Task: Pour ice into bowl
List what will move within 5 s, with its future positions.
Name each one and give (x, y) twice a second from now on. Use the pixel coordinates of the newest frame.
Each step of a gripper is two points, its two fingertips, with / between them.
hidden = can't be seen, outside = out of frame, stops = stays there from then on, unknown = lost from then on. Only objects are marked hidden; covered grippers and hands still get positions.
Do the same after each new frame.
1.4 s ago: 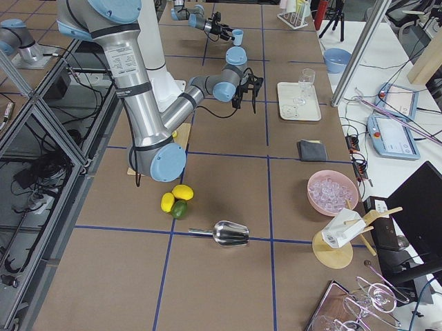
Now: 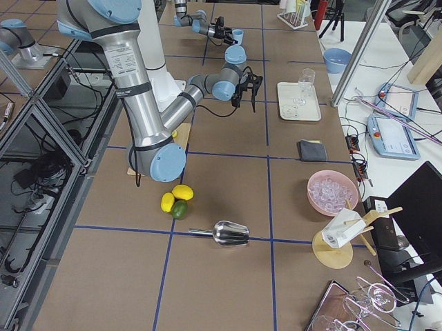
robot's left gripper: (236, 33)/(237, 41) (239, 35)/(240, 42) (240, 34)/(241, 42) (241, 35)/(242, 40) (244, 31)/(242, 37) (246, 37)/(244, 44) (246, 36)/(244, 46) (243, 50)/(240, 61) (242, 55)/(239, 66) (241, 59)/(238, 66) (240, 59)/(239, 63)
robot's right gripper: (244, 91)/(238, 106) (244, 91)/(238, 105) (244, 90)/(238, 105) (244, 89)/(238, 104) (245, 89)/(238, 104) (248, 89)/(241, 104) (250, 91)/(243, 106) (250, 93)/(243, 108) stops

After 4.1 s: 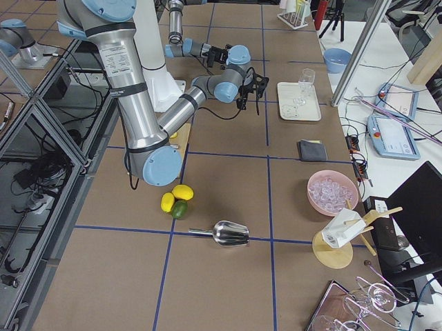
light blue cup: hidden hidden hidden hidden hidden (233, 45) (233, 39) (233, 32) (233, 25) (232, 19) (234, 16)
robot's left gripper: (242, 56)/(239, 66) (241, 59)/(238, 66) (240, 59)/(239, 63) (240, 58)/(239, 62) (242, 48)/(240, 55) (242, 39)/(240, 50) (241, 36)/(239, 46) (240, 33)/(238, 43) (239, 24)/(237, 35) (239, 14)/(237, 25) (239, 10)/(237, 20)

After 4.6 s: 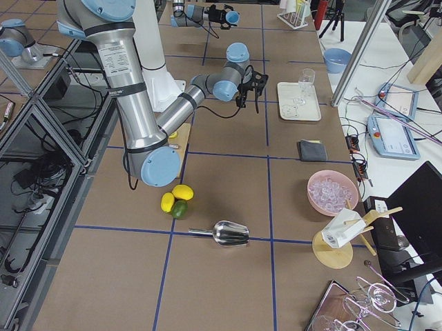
light blue cup: (232, 17) (234, 16) (237, 15) (239, 13) (240, 14) (241, 14) (241, 15) (239, 19) (238, 25) (237, 31) (234, 36)
robot's left gripper: (239, 13)/(237, 23) (239, 10)/(237, 20) (239, 10)/(238, 20) (245, 9)/(245, 20) (248, 10)/(248, 20) (248, 11)/(248, 21) (247, 10)/(247, 21) (246, 11)/(246, 22) (244, 17)/(243, 28) (244, 23)/(243, 32) (242, 28)/(240, 37)

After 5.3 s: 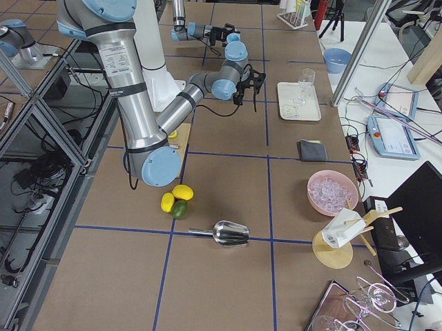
light blue cup: (233, 39) (228, 39) (223, 39) stops
robot's left gripper: (240, 31)/(238, 41) (235, 35)/(233, 45) (229, 35)/(227, 45) (227, 37)/(225, 47) stops
robot's right gripper: (248, 88)/(240, 104) (247, 88)/(240, 103) (247, 88)/(239, 104) (246, 88)/(239, 104) (246, 87)/(239, 102) (246, 88)/(238, 103) (247, 89)/(240, 104) (251, 88)/(244, 104) (258, 90)/(251, 107) (266, 96)/(260, 113) (269, 119)/(266, 138)

